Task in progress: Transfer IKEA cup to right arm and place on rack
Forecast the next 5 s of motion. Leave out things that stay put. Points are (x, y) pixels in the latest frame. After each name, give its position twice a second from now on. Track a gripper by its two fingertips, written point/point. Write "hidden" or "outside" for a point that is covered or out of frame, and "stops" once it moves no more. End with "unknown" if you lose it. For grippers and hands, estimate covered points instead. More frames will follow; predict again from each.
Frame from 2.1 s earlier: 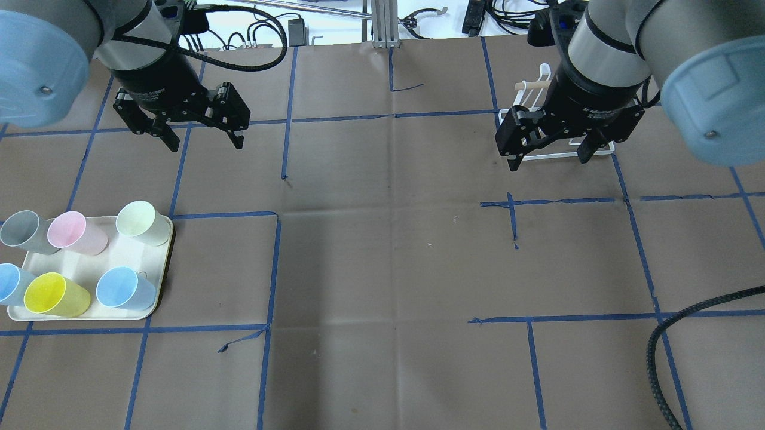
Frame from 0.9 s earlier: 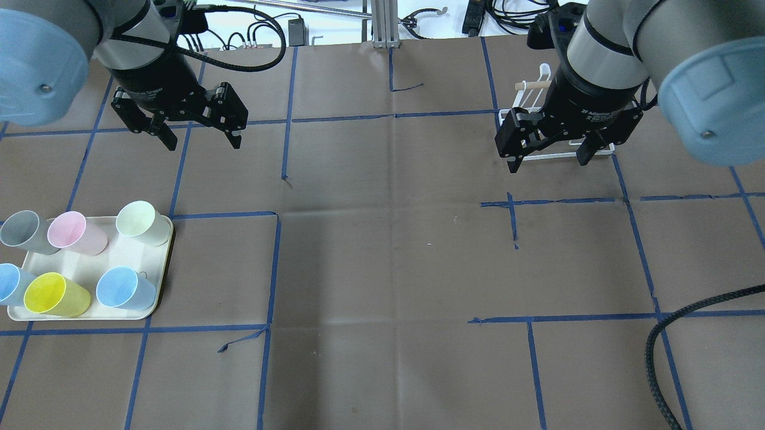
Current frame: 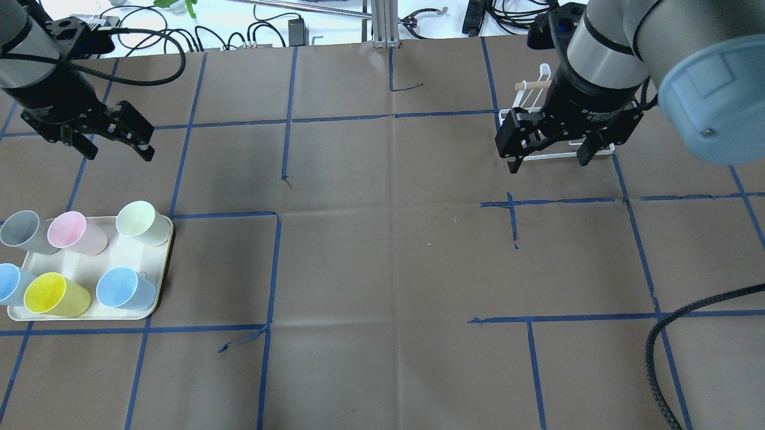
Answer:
pale whitish-green cup: (143, 223) (143, 223) (143, 223) (143, 223) (143, 223) (143, 223) (138, 221) (114, 208) (76, 165) (80, 126) (146, 99)
robot's left gripper: (96, 156)/(149, 157) (82, 171)/(132, 173) (116, 192)/(161, 194) (139, 215)/(181, 217) (136, 227)/(178, 227) (136, 227)/(176, 227) (155, 227)/(159, 227) (131, 208)/(132, 208) (86, 156)/(88, 156) (94, 120)/(95, 120) (164, 89)/(165, 89)
robot's right gripper: (513, 168)/(577, 162) (513, 168)/(576, 162) (513, 168)/(576, 161) (512, 168)/(575, 162) (512, 170)/(575, 164) (511, 169)/(574, 163) (512, 169)/(574, 163) (513, 168)/(576, 162) (511, 150)/(574, 144) (483, 88)/(543, 92) (426, 51)/(471, 86)

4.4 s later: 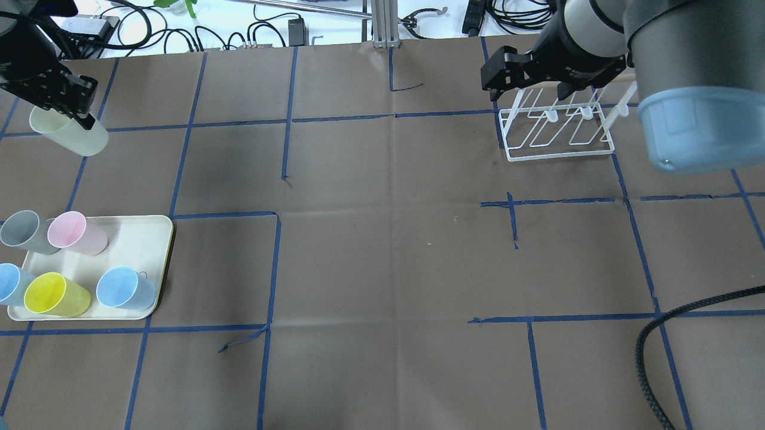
pale whitish-green cup: (68, 130) (135, 104) (201, 78) (263, 77) (323, 87) (351, 95) (359, 99) stops
robot's left gripper: (87, 125)/(88, 125) (152, 92)/(154, 92) (215, 79)/(216, 79) (286, 86)/(287, 87) (343, 107)/(344, 108) (359, 114)/(360, 116) (364, 118)/(365, 118) stops
robot's right gripper: (494, 98)/(556, 97) (429, 53)/(477, 84) (425, 37)/(456, 84) (428, 34)/(433, 90) (417, 45)/(413, 96) (405, 64)/(403, 112) (397, 78)/(396, 125) (389, 81)/(387, 129) (381, 76)/(381, 125) (374, 73)/(374, 122) (368, 74)/(369, 122)

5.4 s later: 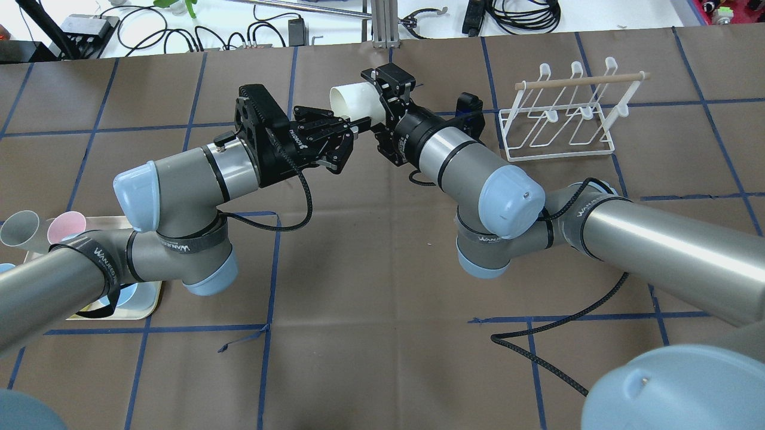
pale whitish-green cup: (363, 103) (363, 103) (360, 103) (361, 101) (382, 87) (418, 70) (462, 61) (512, 49) (553, 35) (560, 27) (553, 33)
robot's left gripper: (369, 119)/(370, 120) (369, 119)/(370, 120) (362, 110)/(374, 122) (334, 95)/(368, 126) (281, 91)/(317, 117) (236, 90)/(276, 103) (224, 90)/(270, 92) (194, 122)/(249, 122) (171, 150)/(232, 149) (170, 165)/(230, 164) (136, 203)/(194, 202)
robot's right gripper: (367, 73)/(368, 119) (363, 77)/(364, 112) (362, 75)/(363, 110) (363, 74)/(364, 109) (393, 55)/(392, 90) (421, 37)/(432, 66) (446, 36)/(475, 45) (501, 32)/(535, 30) (540, 13)/(575, 11) (543, 7)/(576, 5) (537, 20)/(568, 19)

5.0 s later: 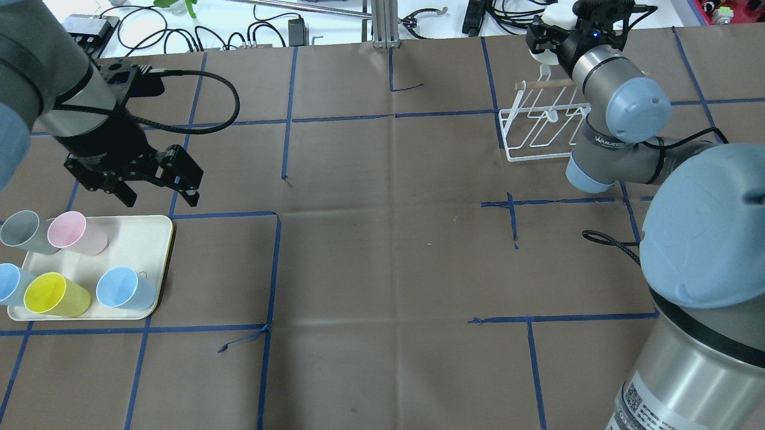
pale whitish-green cup: (553, 32) (548, 48) (546, 55) (538, 87) stops
light blue cup: (126, 289) (126, 289) (126, 289) (126, 289) (126, 289) (126, 289) (126, 289) (116, 285) (94, 276) (41, 236) (46, 170)
robot's left gripper: (139, 201)/(196, 200) (73, 250)/(128, 249) (62, 270)/(115, 268) (86, 274)/(135, 272) (107, 274)/(153, 274) (123, 283)/(165, 284) (121, 290)/(163, 291) (137, 293)/(150, 294) (120, 283)/(122, 283) (53, 233)/(55, 233) (47, 165)/(49, 165)
robot's right gripper: (537, 20)/(569, 18) (532, 37)/(562, 35) (530, 41)/(563, 39) (527, 40)/(570, 38) (532, 18)/(578, 16) (494, 11)/(541, 6) (447, 13)/(492, 10) (413, 8)/(448, 29) (395, 8)/(418, 44) (385, 23)/(401, 65) (368, 36)/(384, 78)

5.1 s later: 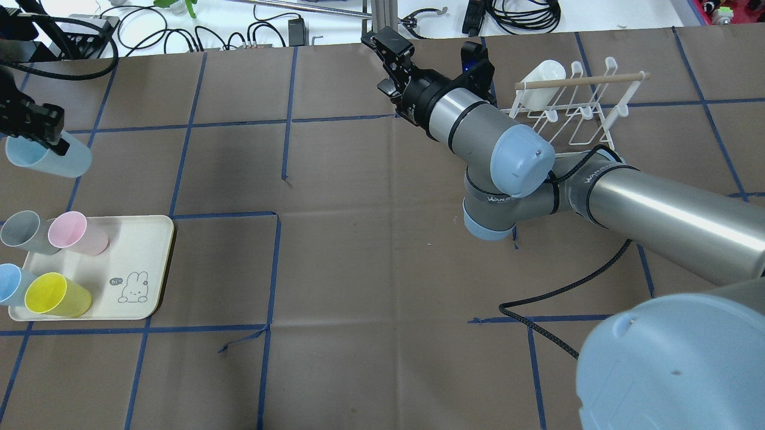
light blue cup: (49, 153) (114, 115) (178, 77) (211, 64) (271, 74) (313, 84) (333, 88) stops
robot's left gripper: (62, 150)/(64, 150) (129, 105)/(131, 105) (185, 80)/(186, 80) (239, 77)/(240, 77) (282, 94)/(283, 95) (318, 102)/(319, 103) (339, 107)/(340, 108) stops
robot's right gripper: (368, 38)/(381, 82) (368, 38)/(379, 84) (371, 31)/(380, 79) (370, 27)/(379, 77) (373, 29)/(382, 78) (379, 26)/(387, 75) (382, 34)/(390, 81) (382, 46)/(388, 92) (373, 58)/(379, 102) (364, 62)/(371, 107) (354, 65)/(361, 110)

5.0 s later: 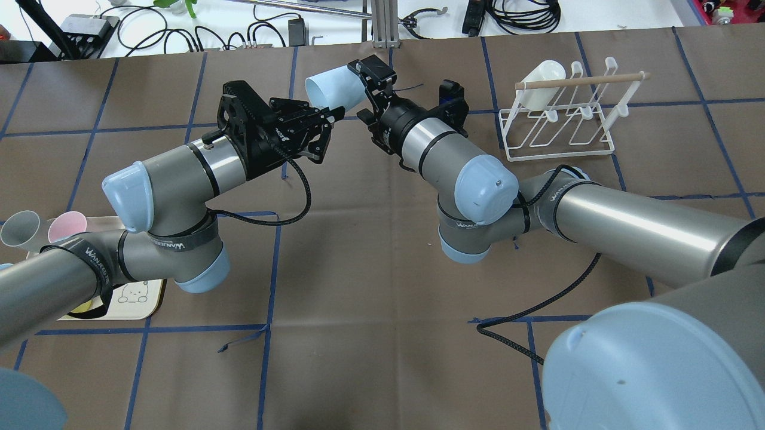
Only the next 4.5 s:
light blue cup: (337, 90) (337, 90) (337, 90) (337, 90) (337, 90) (337, 89) (342, 88) (384, 62) (419, 46) (484, 33)
robot's left gripper: (343, 108)/(344, 109) (344, 108)/(345, 109) (344, 107)/(345, 108) (344, 108)/(345, 109) (344, 108)/(345, 109) (339, 101)/(347, 109) (316, 90)/(349, 119) (244, 72)/(283, 98) (197, 70)/(235, 88) (209, 42)/(249, 55)
robot's right gripper: (354, 65)/(361, 110) (345, 65)/(353, 110) (342, 60)/(350, 106) (342, 59)/(349, 103) (341, 63)/(347, 99) (340, 65)/(345, 98) (346, 60)/(351, 93) (393, 30)/(396, 64) (429, 14)/(443, 40) (474, 9)/(500, 20)

